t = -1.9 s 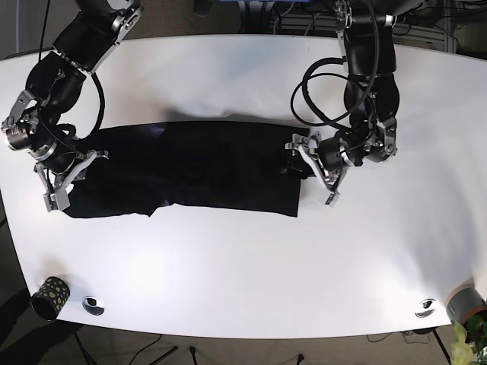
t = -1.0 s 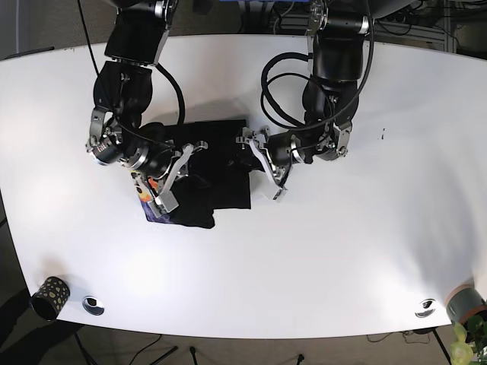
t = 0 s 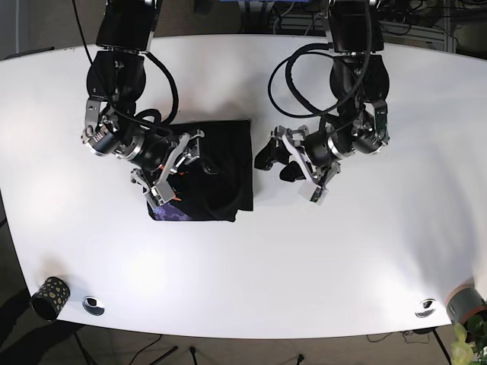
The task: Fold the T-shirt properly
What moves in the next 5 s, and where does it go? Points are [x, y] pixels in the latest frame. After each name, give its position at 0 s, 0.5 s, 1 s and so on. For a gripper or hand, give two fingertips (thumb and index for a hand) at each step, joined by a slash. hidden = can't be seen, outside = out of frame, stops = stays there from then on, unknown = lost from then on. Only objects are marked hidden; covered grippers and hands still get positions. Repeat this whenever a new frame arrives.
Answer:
black T-shirt with sun print: [198, 170] [200, 170] [204, 170] [207, 169] [214, 166] [227, 170] [240, 173] [241, 175] [245, 182] [251, 182] [275, 181]
robot's left gripper: [286, 178]/[264, 168] [341, 168]/[317, 155] [340, 178]/[318, 160] [314, 201]/[292, 182] [249, 182]/[234, 156] [262, 168]/[247, 145] [296, 194]/[278, 170] [285, 175]/[266, 153] [314, 196]/[295, 178] [320, 216]/[297, 196] [309, 216]/[282, 202]
robot's right gripper: [212, 172]/[183, 187] [262, 144]/[242, 162] [206, 189]/[194, 195] [231, 145]/[229, 146] [158, 202]/[156, 202] [164, 200]/[163, 200] [166, 204]/[165, 204] [196, 198]/[194, 198] [195, 180]/[194, 180] [180, 185]/[178, 185] [221, 149]/[220, 150]

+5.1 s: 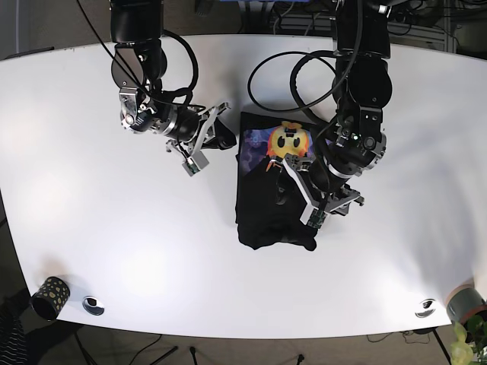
black T-shirt with sun print: [280, 180] [284, 179] [324, 186] [392, 179] [462, 160] [481, 134] [482, 129] stops
navy T-shirt with white stripes: [11, 342] [25, 336] [26, 341] [23, 340] [23, 335] [28, 335] [42, 344] [70, 354] hidden [139, 351] [274, 329]
robot's left gripper: [312, 218]/[285, 205] [310, 207]/[274, 196] [315, 188]/[283, 176] [426, 172]/[398, 165] outside/[467, 143] outside outside/[468, 157] [449, 189]/[416, 185] [389, 141]/[353, 135] [365, 69]/[329, 64] [363, 5]/[329, 0]
robot's right gripper: [229, 146]/[228, 147] [221, 152]/[219, 153] [222, 153]/[220, 154] [221, 157]/[219, 158] [222, 167]/[220, 168] [218, 168]/[216, 170] [193, 177]/[191, 178] [145, 184]/[143, 184] [122, 139]/[120, 140] [115, 84]/[113, 84] [126, 19]/[125, 19]

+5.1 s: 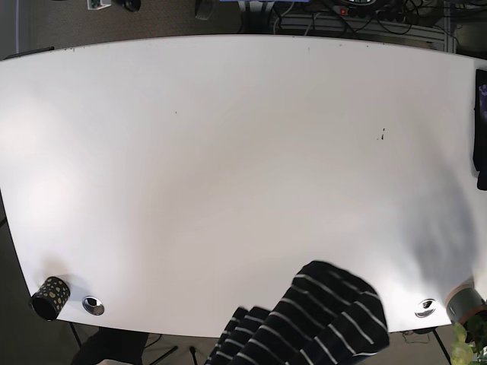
navy T-shirt with white stripes: [308, 323] [263, 257] [227, 204] [227, 204] [227, 204] [227, 204] [227, 204] [227, 204] [227, 204] [227, 208] [228, 216]
human hand: outside outside [185, 343]/[210, 351] outside outside outside [482, 151]/[485, 154] outside outside outside outside
robot's left gripper: outside [366, 14]/[333, 13] [372, 59]/[330, 58] [372, 68]/[334, 66] [376, 69]/[338, 67] [376, 69]/[338, 67] [375, 69]/[337, 67] [375, 73]/[337, 71] [375, 73]/[337, 71] [377, 92]/[339, 90] [361, 124]/[322, 118]
robot's right gripper: [136, 6]/[134, 6] [131, 22]/[129, 22] [137, 80]/[135, 81] [172, 122]/[152, 133] [216, 148]/[201, 167] [246, 142]/[235, 163] [252, 153]/[241, 173] [274, 155]/[263, 174] [268, 159]/[260, 173] [265, 188]/[265, 190] [264, 311]/[263, 312]

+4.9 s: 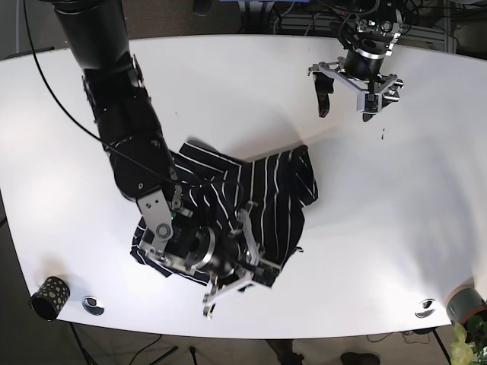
navy T-shirt with white stripes: [227, 213] [233, 229] [239, 246] [245, 262] [243, 260] [254, 261] [265, 254] [270, 239] [274, 224] [272, 197] [271, 171]
robot's left gripper: [364, 117]/[325, 111] [349, 155]/[308, 147] [299, 183]/[263, 170] [269, 186]/[237, 169] [254, 180]/[252, 180] [352, 219]/[351, 219] [432, 279]/[431, 279] [480, 270]/[479, 270] [481, 214]/[480, 214] [485, 177]/[485, 177] outside
robot's right gripper: [265, 285]/[264, 287] outside outside outside outside outside outside [90, 355]/[89, 355] [92, 253]/[91, 254] [100, 176]/[98, 176] [103, 120]/[102, 120]

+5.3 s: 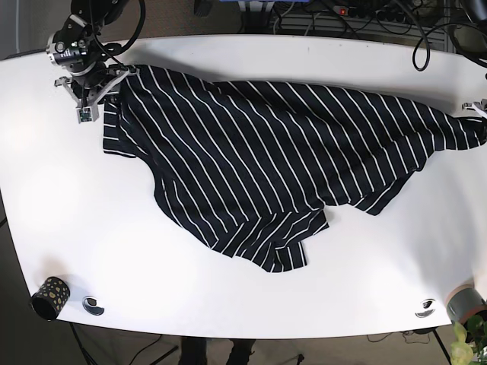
navy T-shirt with white stripes: [270, 154] [270, 154] [270, 154] [270, 154] [272, 151] [274, 148] [268, 220] [266, 304] [276, 322] [259, 272] [278, 208]
robot's left gripper: outside/[485, 142] outside/[485, 142] [478, 139]/[478, 139] [479, 139]/[478, 139] [479, 135]/[478, 135] [483, 159]/[483, 159] [459, 257]/[459, 257] outside outside [485, 294]/[485, 294] [473, 180]/[472, 180]
robot's right gripper: [113, 101]/[100, 102] [134, 166]/[103, 171] [153, 208]/[127, 211] [178, 209]/[154, 211] [181, 206]/[180, 206] [147, 204]/[146, 204] [115, 286]/[114, 286] outside outside [78, 270]/[77, 270] [104, 174]/[103, 175]

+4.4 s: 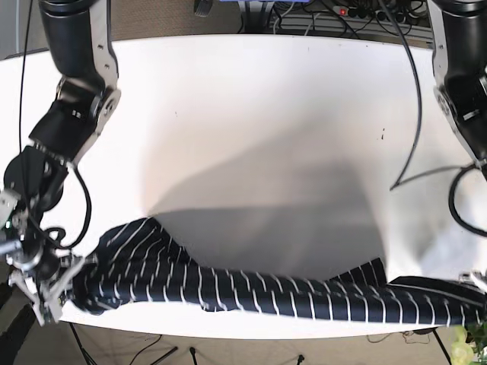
navy T-shirt with white stripes: [255, 285] [274, 221] [284, 174] [282, 169] [269, 199] [264, 240] [269, 303] [265, 317] [279, 266] [293, 215] [288, 182]
robot's left gripper: outside [475, 199]/[474, 199] [472, 123]/[471, 123] [465, 160]/[464, 159] [429, 229]/[428, 228] [439, 315]/[438, 315] outside outside outside outside/[485, 212] [480, 139]/[480, 139]
robot's right gripper: [76, 293]/[75, 293] [97, 190]/[96, 190] [118, 114]/[117, 114] [109, 138]/[109, 139] [89, 212]/[88, 212] [82, 297]/[81, 297] outside outside [81, 291]/[80, 291] [106, 190]/[105, 191] [123, 113]/[122, 113]

